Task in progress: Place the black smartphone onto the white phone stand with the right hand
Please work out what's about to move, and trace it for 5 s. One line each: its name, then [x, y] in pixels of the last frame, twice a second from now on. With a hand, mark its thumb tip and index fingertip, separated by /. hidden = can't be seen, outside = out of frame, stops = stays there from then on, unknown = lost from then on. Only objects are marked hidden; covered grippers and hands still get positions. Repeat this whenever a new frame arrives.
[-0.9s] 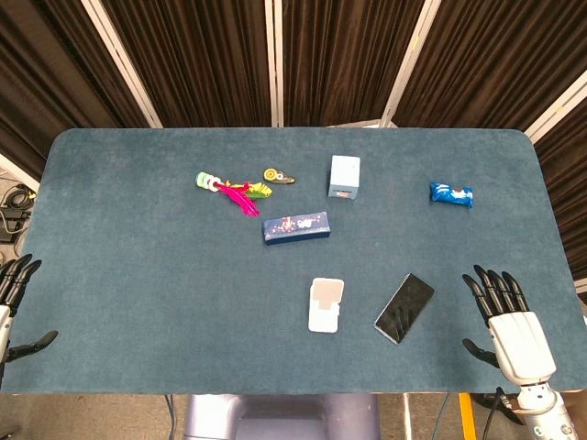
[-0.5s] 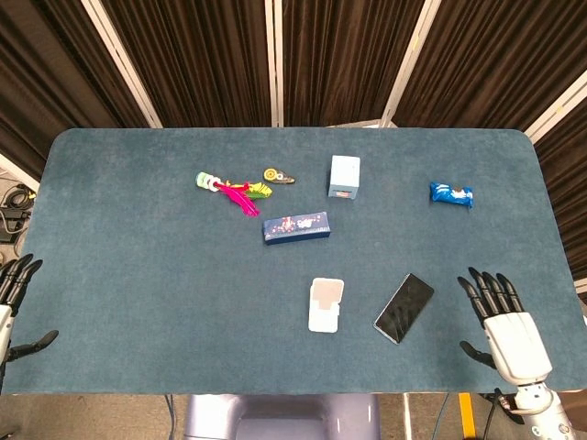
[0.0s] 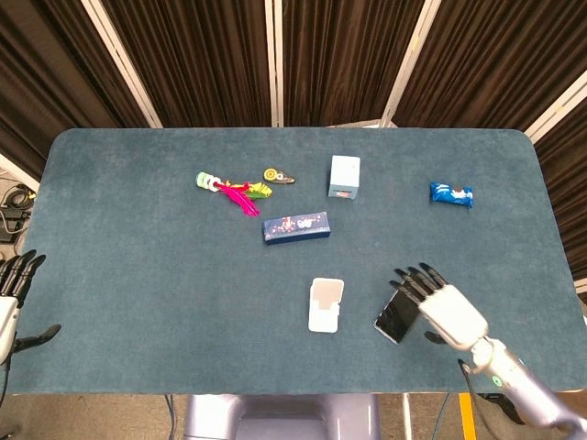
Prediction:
black smartphone: [404, 308] [404, 308] [404, 308] [404, 308] [404, 308] [407, 307] [409, 284] [379, 280] [347, 281] [334, 281] [337, 283]
left robot hand: [61, 326]/[45, 256] [61, 322]/[47, 252] [63, 321]/[49, 252] [64, 321]/[52, 252] [66, 322]/[55, 253] [67, 322]/[57, 254] [67, 323]/[56, 253] [65, 320]/[53, 252] [63, 318]/[50, 249] stops
right robot hand: [426, 334]/[390, 281] [396, 331]/[360, 307] [403, 327]/[363, 306] [411, 323]/[372, 304] [414, 319]/[379, 303] [418, 318]/[386, 303] [422, 293]/[391, 276] [399, 278]/[364, 269] [368, 278]/[326, 277] [355, 276]/[314, 276] [358, 278]/[317, 277]

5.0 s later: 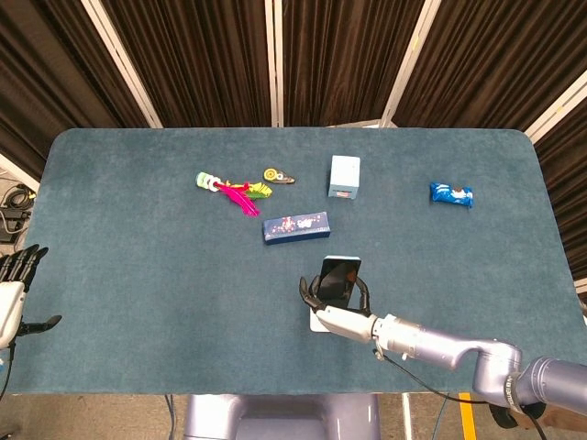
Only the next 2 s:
right robot hand: [358, 278]/[317, 277] [352, 280]/[311, 280] [351, 282]/[291, 287] [360, 283]/[300, 282] [405, 270]/[361, 252]

